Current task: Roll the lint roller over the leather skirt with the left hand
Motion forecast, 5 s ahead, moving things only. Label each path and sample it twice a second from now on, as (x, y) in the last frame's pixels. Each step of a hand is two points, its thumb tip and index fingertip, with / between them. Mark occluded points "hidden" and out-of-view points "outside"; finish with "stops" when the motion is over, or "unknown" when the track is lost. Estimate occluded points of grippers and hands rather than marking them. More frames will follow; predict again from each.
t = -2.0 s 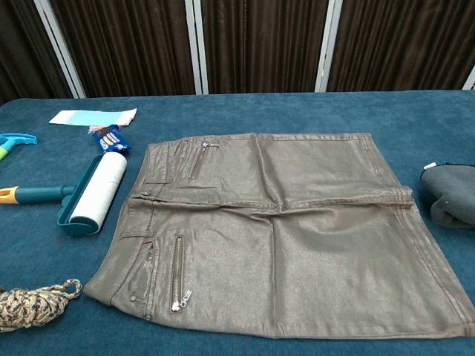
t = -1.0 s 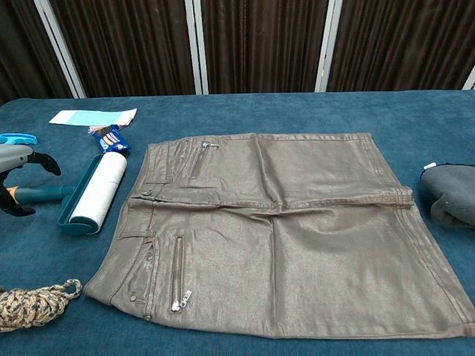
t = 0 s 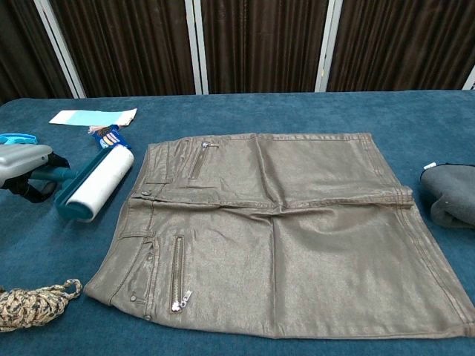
teal lint roller with white roll: (83, 180) (92, 165) (119, 160) (165, 168) (229, 204) (231, 217) (176, 212) (153, 205) (180, 217) (226, 238) (253, 246)
five-fingered robot hand: (55, 184)/(68, 170) (60, 171)/(71, 166) (83, 163)/(94, 166) (130, 168)/(140, 175) (191, 192)/(199, 199) (192, 204)/(197, 212) (138, 200)/(149, 197) (116, 196)/(128, 188) (140, 207)/(152, 198) (184, 224)/(195, 214) (209, 229)/(220, 219)

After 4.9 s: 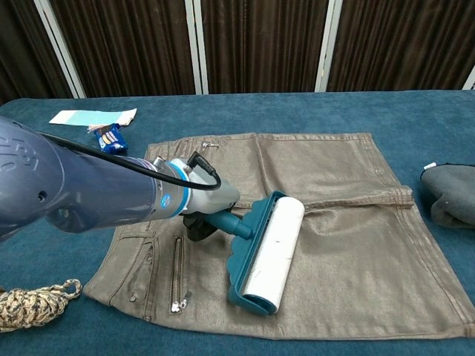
teal lint roller with white roll: (256, 246) (243, 243) (178, 223) (141, 211) (186, 222) (231, 238) (225, 234) (163, 205) (111, 173) (70, 185) (71, 193)
five-fingered robot hand: (212, 229)/(223, 220) (198, 226)/(209, 217) (136, 210)/(148, 200) (101, 200)/(113, 191) (146, 209)/(158, 200) (187, 224)/(199, 214) (182, 220)/(193, 210) (122, 192)/(134, 183) (71, 168)/(81, 158) (31, 185)/(40, 174) (13, 168)/(47, 152)

